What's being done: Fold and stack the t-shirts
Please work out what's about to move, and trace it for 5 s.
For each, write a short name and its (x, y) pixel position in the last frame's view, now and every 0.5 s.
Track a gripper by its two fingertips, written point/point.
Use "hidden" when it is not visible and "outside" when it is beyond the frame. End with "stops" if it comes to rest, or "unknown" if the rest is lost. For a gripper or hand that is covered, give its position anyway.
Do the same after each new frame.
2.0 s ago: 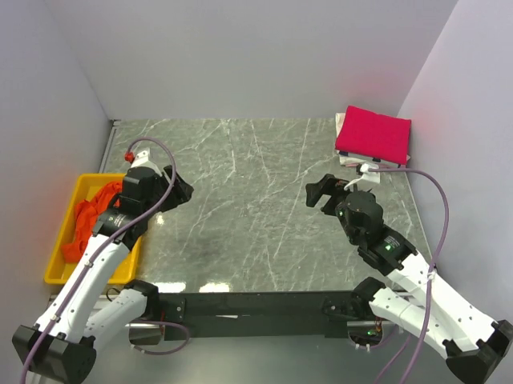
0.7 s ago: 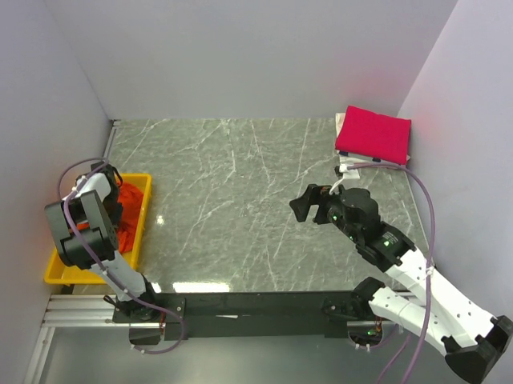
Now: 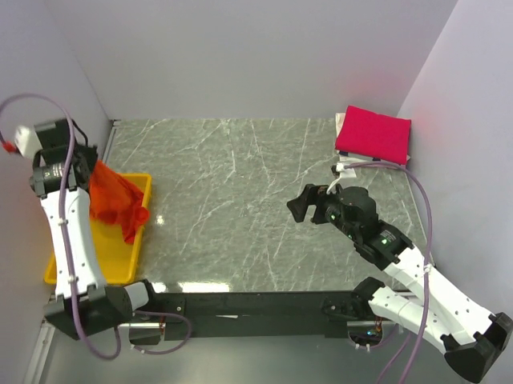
orange t-shirt: (114, 198) (179, 155) (250, 186) (252, 189) (254, 193) (264, 187) (292, 172) (294, 162) (316, 173) (317, 176) (303, 181)
robot's left gripper: (91, 156)/(91, 156) (184, 88)/(184, 88) (211, 160)/(228, 148) (194, 207)/(207, 196) (196, 206)/(209, 195) (198, 199)/(210, 187) (232, 203)/(245, 193) (238, 212)/(250, 202) (251, 198)/(260, 190) (230, 183)/(230, 183) (184, 162)/(184, 162)
robot's right gripper: (289, 202)/(312, 200) (290, 191)/(314, 190) (282, 194)/(305, 194) (254, 231)/(269, 230) (250, 215)/(252, 215) (256, 149)/(256, 149) (295, 82)/(295, 82) (329, 77)/(329, 77) (351, 87)/(351, 87) (371, 97)/(371, 97) (383, 110)/(383, 110)

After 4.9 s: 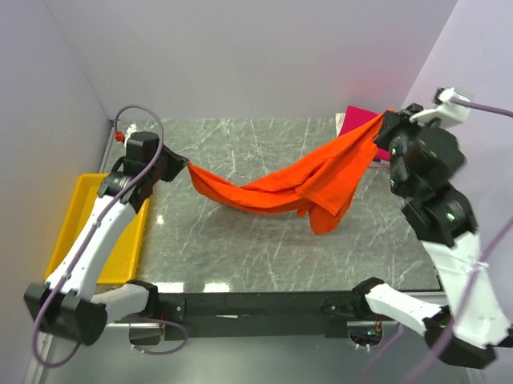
orange t-shirt: (305, 180) (290, 191) (288, 193) (289, 191) (293, 187) (285, 159) (278, 178) (269, 196) (269, 196) (268, 193) (266, 147)
robot's left gripper: (187, 160)/(187, 160) (183, 189)/(193, 177) (174, 208)/(182, 196) (191, 207)/(201, 196) (187, 180)/(187, 180) (139, 135)/(139, 135) (164, 144)/(164, 144) (185, 187)/(185, 187) (185, 190)/(185, 190) (185, 190)/(185, 190) (179, 145)/(179, 145)
robot's right gripper: (384, 110)/(384, 110) (351, 163)/(351, 163) (358, 155)/(358, 155) (359, 149)/(359, 149) (367, 137)/(367, 137) (401, 109)/(401, 109) (390, 100)/(390, 100) (339, 154)/(354, 166) (334, 211)/(345, 220) (321, 210)/(326, 214) (333, 140)/(333, 140)

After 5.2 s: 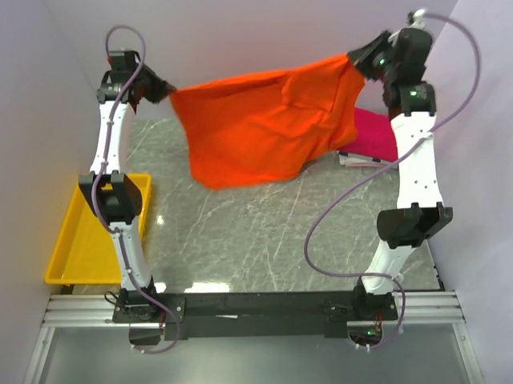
orange t-shirt: (265, 124) (259, 146) (250, 177) (249, 186) (249, 186) (249, 185) (255, 179) (255, 183) (245, 183) (249, 149) (252, 114)
robot's left gripper: (175, 89)/(175, 89) (173, 147)/(173, 147) (173, 223)/(183, 208) (161, 233)/(167, 221) (169, 248)/(174, 236) (169, 244)/(170, 242) (157, 204)/(157, 204) (104, 140)/(104, 140) (117, 114)/(117, 114) (142, 58)/(142, 58) (150, 114)/(150, 114)
robot's right gripper: (349, 54)/(349, 54) (332, 151)/(332, 151) (341, 207)/(341, 207) (344, 200)/(344, 200) (342, 199)/(342, 199) (341, 199)/(341, 199) (344, 189)/(344, 189) (378, 148)/(378, 148) (377, 120)/(377, 120) (360, 55)/(360, 55) (344, 112)/(344, 112)

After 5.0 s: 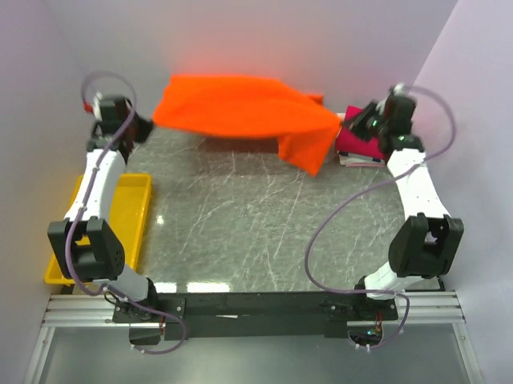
orange t-shirt: (252, 114) (253, 158) (255, 164) (257, 173) (258, 174) (259, 174) stops
robot's left gripper: (154, 125)/(154, 125) (170, 197)/(170, 197) (166, 207)/(166, 207) (163, 215)/(163, 215) (161, 222)/(161, 222) (166, 211)/(166, 211) (170, 196)/(170, 196) (174, 189)/(174, 189) (177, 190)/(177, 190) (168, 193)/(180, 175) (169, 210)/(181, 192)
robot's right gripper: (342, 123)/(342, 123) (335, 177)/(335, 177) (344, 199)/(344, 199) (349, 217)/(349, 217) (353, 221)/(353, 221) (354, 208)/(354, 208) (351, 201)/(351, 201) (351, 196)/(351, 196) (350, 194)/(350, 194) (345, 176)/(360, 191) (334, 214)/(341, 221)

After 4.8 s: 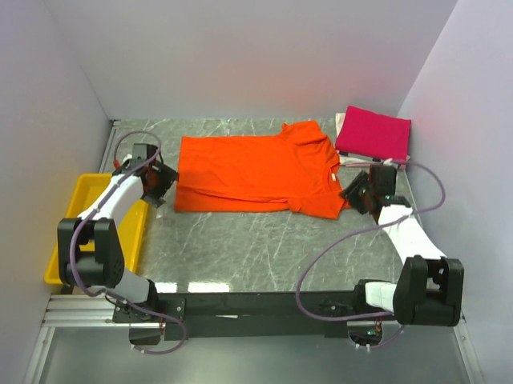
robot's left gripper: (165, 200)/(176, 181) (173, 209)/(185, 192) (174, 208)/(186, 191) (176, 212)/(188, 195) (176, 213)/(188, 196) (176, 214)/(188, 197) (177, 194)/(186, 179) (182, 196)/(188, 185) (184, 191)/(187, 185) (185, 190)/(185, 190) (181, 187)/(181, 187)
robot's right gripper: (341, 194)/(349, 202) (330, 214)/(335, 218) (330, 198)/(330, 198) (322, 177)/(322, 177) (321, 169)/(321, 169) (325, 166)/(325, 166) (326, 168)/(326, 168) (325, 170)/(325, 170) (325, 168)/(325, 168) (325, 168)/(325, 168) (333, 168)/(333, 168)

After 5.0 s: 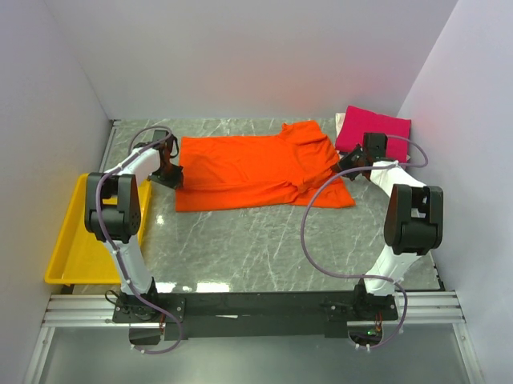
orange t-shirt: (262, 169) (262, 168) (262, 168) (262, 168) (262, 168) (263, 168) (263, 168) (264, 169) (265, 174) (264, 189) (262, 197)
robot's left gripper: (181, 187)/(181, 187) (181, 184)/(181, 184) (176, 188)/(184, 173) (166, 203)/(175, 187) (175, 214)/(185, 199) (180, 206)/(181, 204) (181, 204)/(181, 204) (180, 204)/(180, 204) (175, 208)/(175, 208) (171, 230)/(171, 230) (160, 240)/(171, 222)
robot's right gripper: (333, 168)/(333, 168) (333, 168)/(333, 168) (329, 161)/(340, 174) (342, 183)/(353, 195) (341, 194)/(352, 205) (344, 198)/(349, 203) (342, 201)/(354, 212) (350, 203)/(350, 203) (361, 205)/(361, 205) (365, 224)/(365, 224) (365, 213)/(378, 231)

